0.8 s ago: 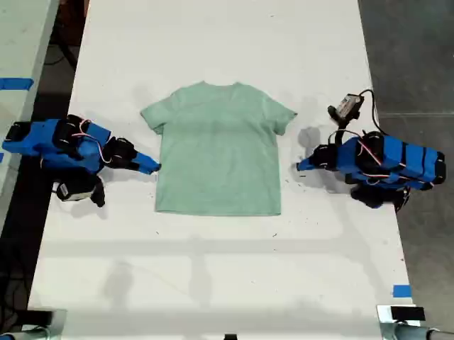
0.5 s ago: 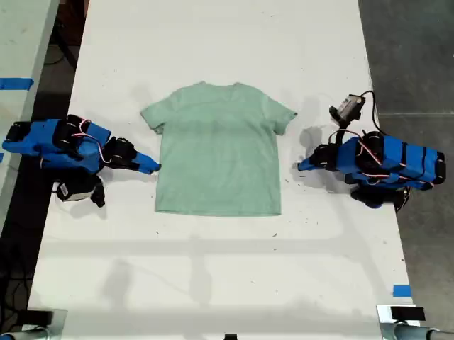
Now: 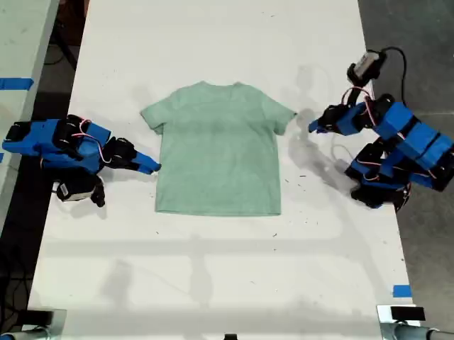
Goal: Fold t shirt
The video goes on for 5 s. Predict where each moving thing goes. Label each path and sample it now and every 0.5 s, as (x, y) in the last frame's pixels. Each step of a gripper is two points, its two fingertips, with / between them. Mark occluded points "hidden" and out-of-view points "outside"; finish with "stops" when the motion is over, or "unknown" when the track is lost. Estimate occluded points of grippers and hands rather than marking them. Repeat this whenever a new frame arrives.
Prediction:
robot's right gripper: (314, 129)/(318, 131) (294, 107)/(306, 110) (295, 111)/(297, 112) (267, 99)/(269, 99) (226, 123)/(238, 121) (279, 100)/(280, 100) (300, 164)/(301, 164) stops

